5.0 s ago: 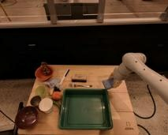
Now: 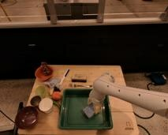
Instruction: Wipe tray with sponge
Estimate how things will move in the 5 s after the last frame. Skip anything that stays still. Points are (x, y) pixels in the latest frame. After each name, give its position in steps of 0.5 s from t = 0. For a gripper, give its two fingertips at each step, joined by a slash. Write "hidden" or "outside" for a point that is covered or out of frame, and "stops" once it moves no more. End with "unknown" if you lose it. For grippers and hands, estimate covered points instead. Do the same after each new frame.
blue sponge: (89, 111) (89, 111) (89, 111) (89, 111) (90, 111) (90, 111) (90, 111) (88, 112) (84, 114) (82, 115) (89, 117)
robot's right gripper: (91, 108)/(91, 107) (92, 108)/(91, 107) (92, 108)/(91, 107) (92, 108)/(91, 107) (92, 108)/(91, 107) (92, 108)/(91, 107) (92, 108)/(91, 107) (91, 107)/(90, 106) (84, 104)/(83, 104) (82, 114)/(81, 113) (90, 115)/(89, 114)

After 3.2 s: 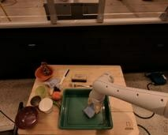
blue sponge: (90, 111) (86, 113) (82, 114) (85, 116) (89, 113) (85, 108) (85, 110) (90, 113) (89, 108) (82, 109) (82, 113)
robot's right gripper: (92, 108)/(91, 107) (89, 105)/(89, 104) (82, 107)/(81, 106) (85, 117)/(84, 116) (91, 110)/(90, 109) (85, 104)/(84, 103) (81, 113)/(80, 113) (90, 114)/(89, 113) (91, 104)/(90, 103) (80, 108)/(79, 107) (82, 112)/(81, 112)

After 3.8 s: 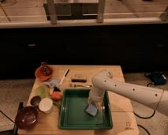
blue sponge: (92, 109) (83, 106) (79, 114) (87, 111) (92, 109) (86, 107) (83, 106) stops
robot's right gripper: (92, 107)/(92, 107) (84, 104)/(83, 104) (79, 112)/(78, 111) (90, 110)/(89, 110) (93, 107)/(92, 106) (84, 104)/(83, 104) stops

